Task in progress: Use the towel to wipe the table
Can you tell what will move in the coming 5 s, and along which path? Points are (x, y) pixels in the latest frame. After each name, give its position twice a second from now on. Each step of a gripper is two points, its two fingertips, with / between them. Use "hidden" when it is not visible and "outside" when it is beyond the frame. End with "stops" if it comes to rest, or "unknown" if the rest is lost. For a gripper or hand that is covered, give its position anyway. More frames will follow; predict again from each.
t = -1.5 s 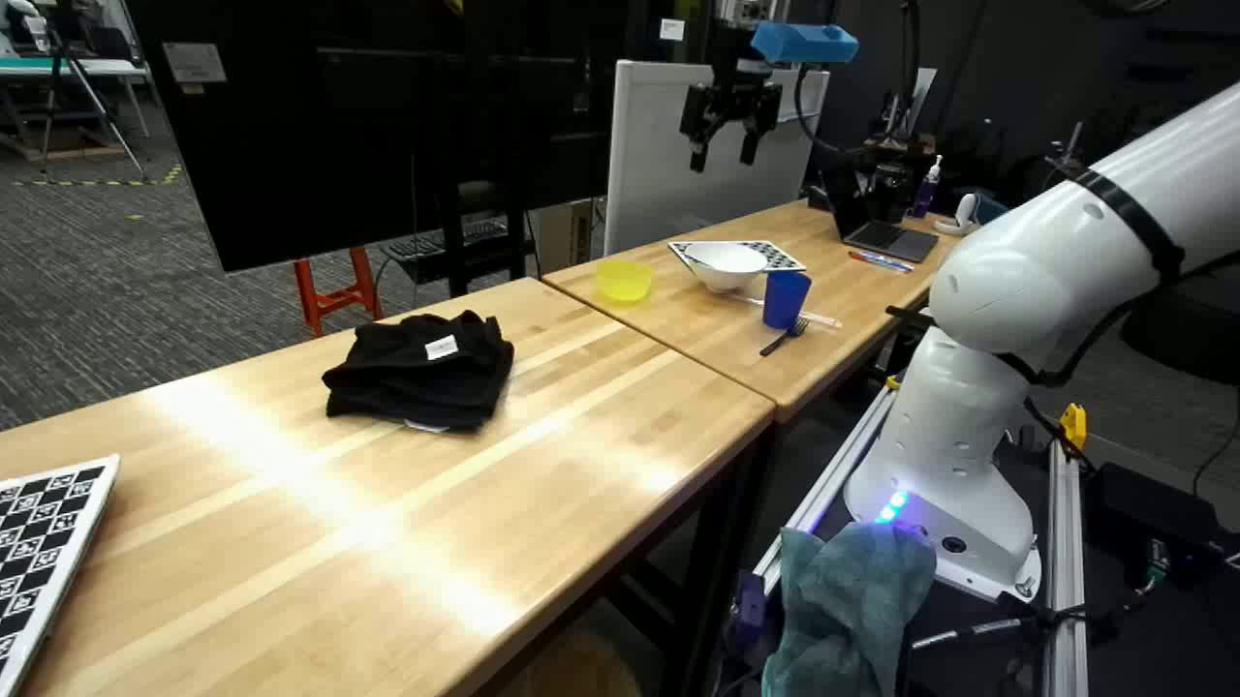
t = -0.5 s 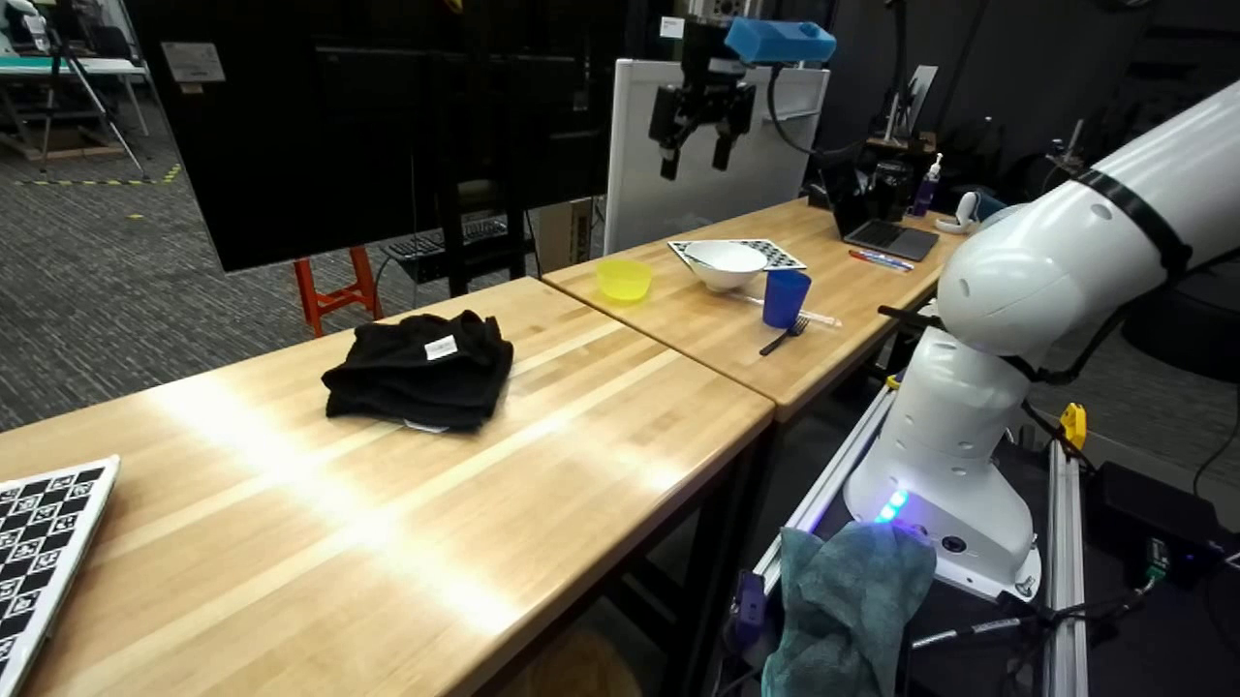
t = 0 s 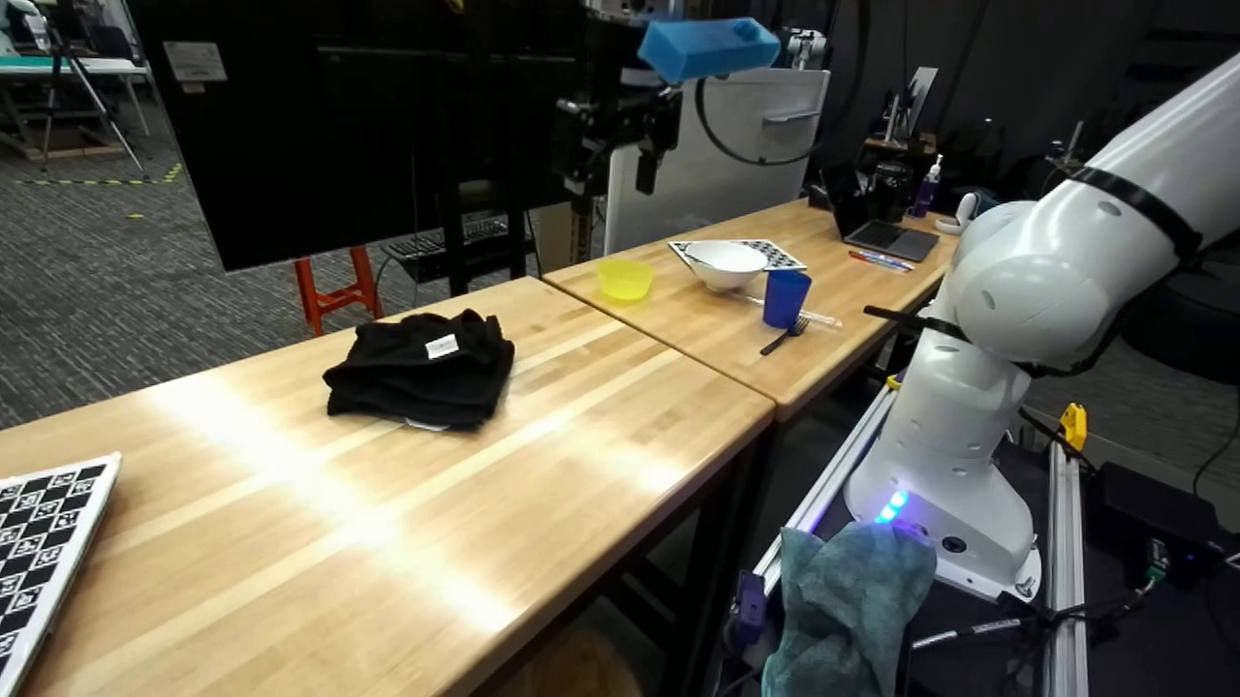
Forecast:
gripper: (640, 194)/(583, 214) (569, 216)/(511, 233) (521, 207)/(466, 217) (474, 233)/(412, 235) (438, 288)/(366, 291) (456, 308)/(390, 318) (472, 327)/(411, 343) (483, 353)/(427, 373) (468, 364)/(435, 374) (453, 364)/(445, 366) (457, 363)/(450, 365)

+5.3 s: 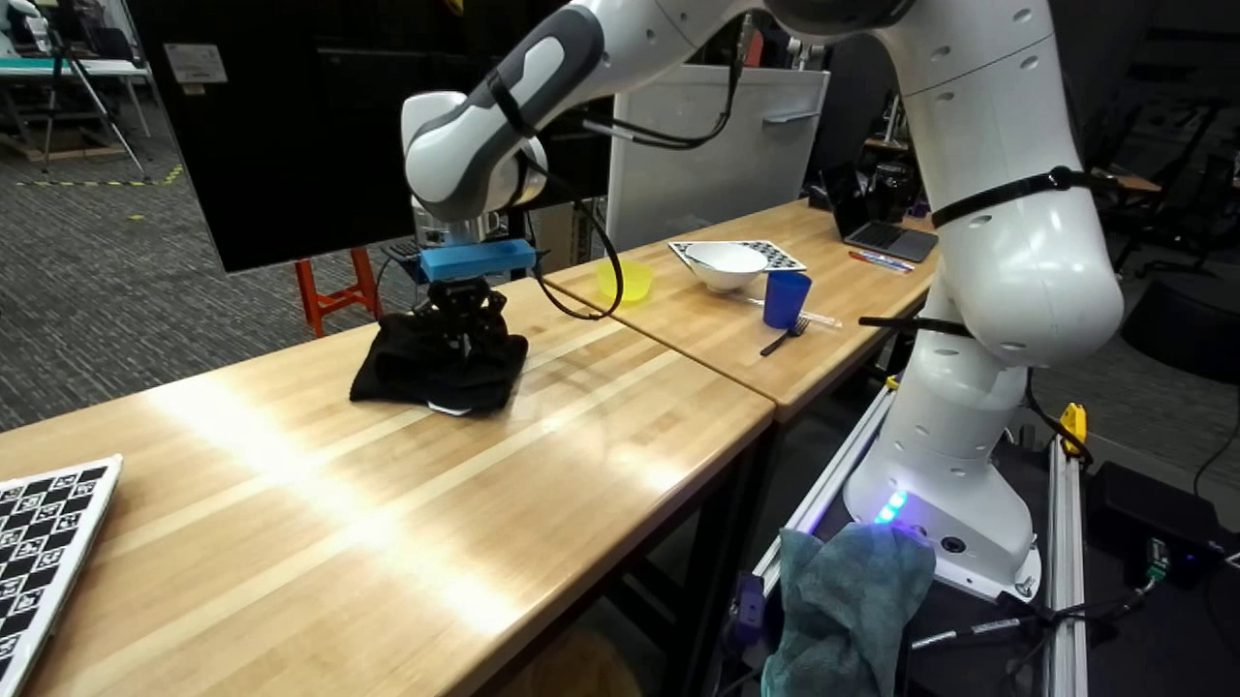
black towel: (440, 362) (469, 356) (495, 349) (522, 342) (542, 336) (560, 330) (569, 330) (580, 334) (599, 343) (615, 353) (622, 360)
gripper: (471, 358)/(464, 360) (498, 352)/(491, 353) (521, 346)/(515, 348) (547, 340)/(540, 341) (571, 332)/(565, 333) (585, 328)/(579, 329) (590, 328)/(584, 329) (603, 337)/(597, 337) (623, 347)/(617, 347) (645, 357)/(638, 357) (652, 364)/(645, 364)

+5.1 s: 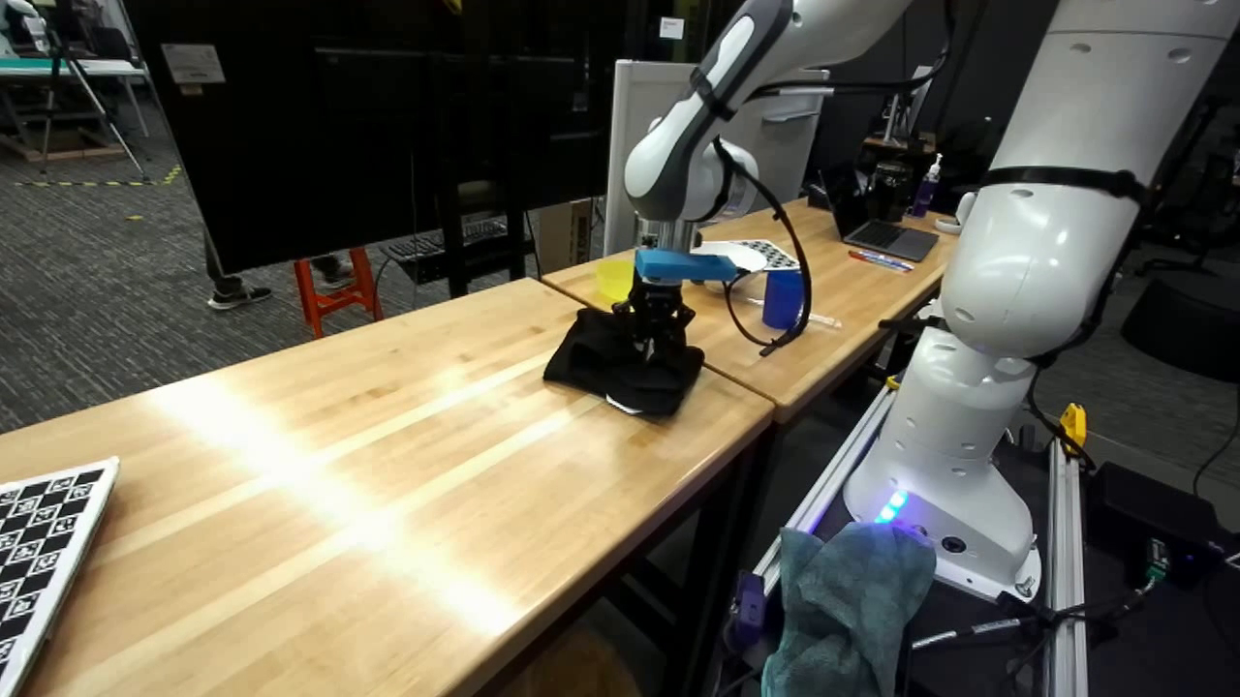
black towel: (624, 362) (600, 381) (564, 409) (512, 440) (455, 472) (394, 509) (349, 530) (311, 556) (268, 588) (228, 614) (198, 627)
gripper: (650, 366)/(644, 366) (628, 384)/(621, 384) (595, 410)/(587, 410) (547, 438)/(538, 438) (496, 468)/(486, 469) (441, 499)/(429, 500) (401, 516)/(389, 518) (370, 534)/(357, 537) (335, 561)/(320, 566) (293, 598)/(277, 604) (262, 620)/(244, 628)

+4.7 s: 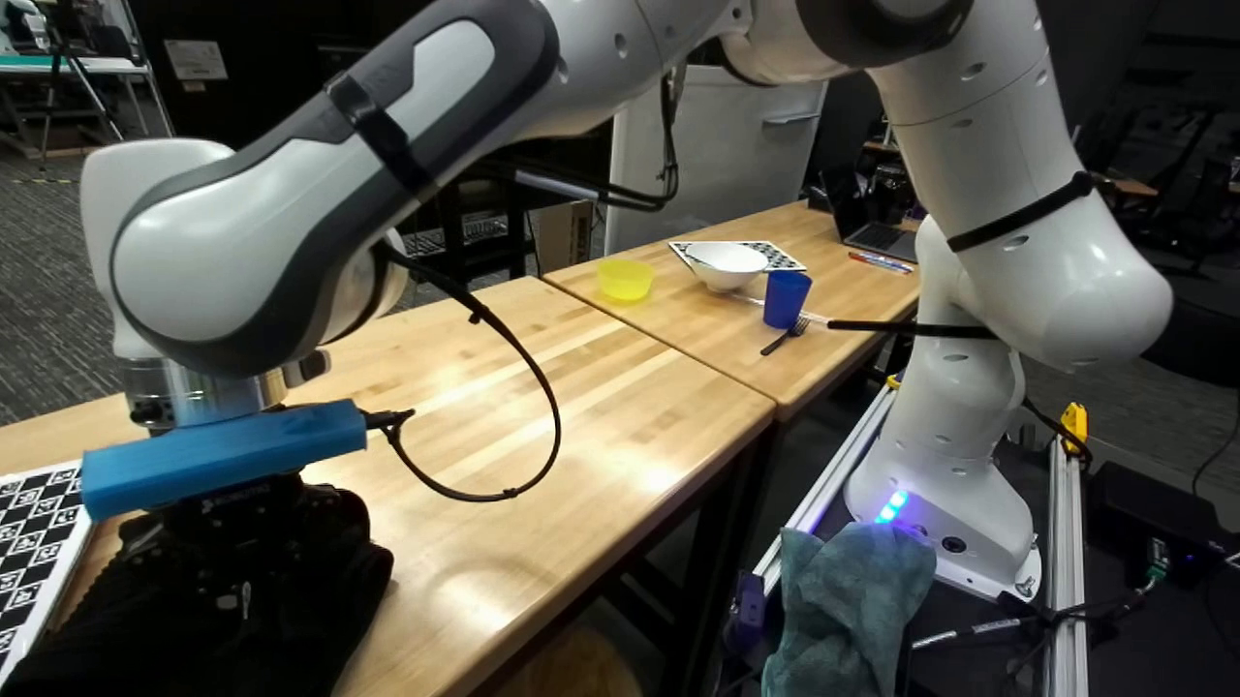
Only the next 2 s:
black towel: (209, 625) (189, 629) (169, 633) stops
gripper: (275, 613)/(258, 620) (250, 624)/(233, 632) (237, 624)/(213, 635) (256, 586)/(160, 629) (256, 505)/(109, 559)

